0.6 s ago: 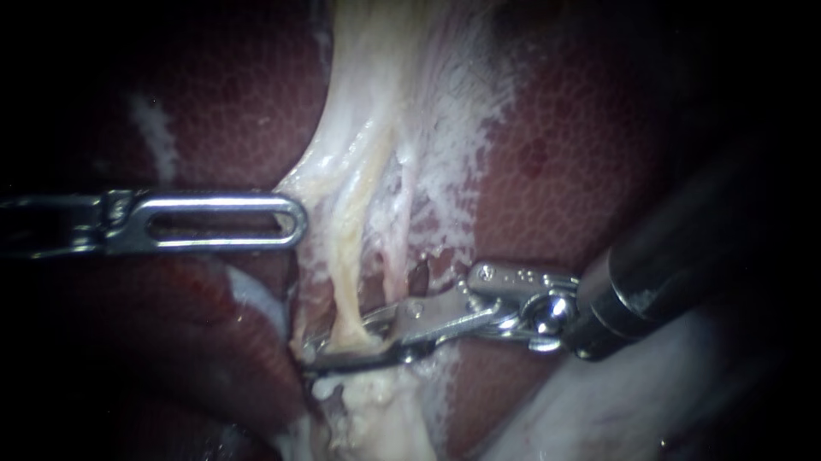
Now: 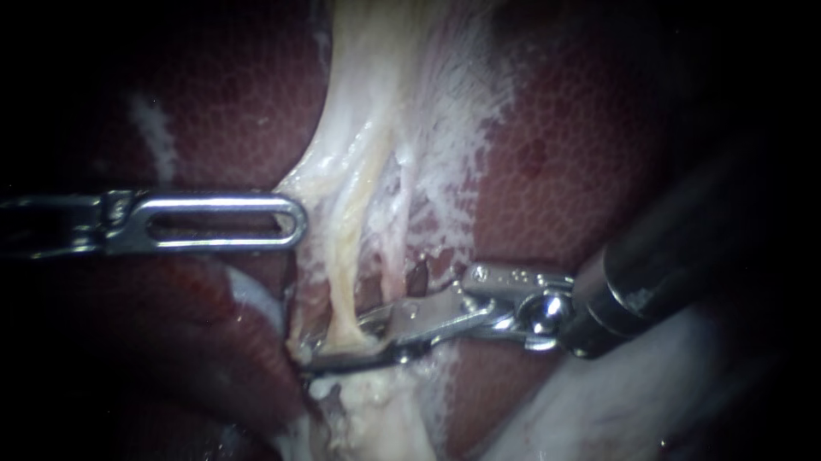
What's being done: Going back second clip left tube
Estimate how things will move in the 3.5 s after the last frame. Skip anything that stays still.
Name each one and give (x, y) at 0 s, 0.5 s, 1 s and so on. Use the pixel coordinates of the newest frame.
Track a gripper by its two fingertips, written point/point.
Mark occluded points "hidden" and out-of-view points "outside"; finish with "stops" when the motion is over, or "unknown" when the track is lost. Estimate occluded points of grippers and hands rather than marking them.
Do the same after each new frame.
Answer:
white surgical clip: (344, 353) (347, 348) (349, 342) (351, 340) (352, 344) (355, 343) (363, 342) (372, 341)
pale gallbladder neck with yellowish duct: (355, 179) (355, 179) (355, 179) (355, 179) (355, 179) (358, 179) (368, 180) (379, 181)
left gripper: (305, 222)/(298, 218) (305, 222)/(298, 218) (305, 223)/(298, 219) (305, 223)/(297, 219) (303, 222)/(295, 218) (308, 223)/(300, 219) (333, 231)/(326, 225) (358, 239)/(351, 232)
right gripper: (304, 350)/(303, 369) (313, 331)/(318, 374) (322, 313)/(333, 379) (363, 296)/(372, 378) (438, 260)/(455, 346) (499, 215)/(516, 306) stops

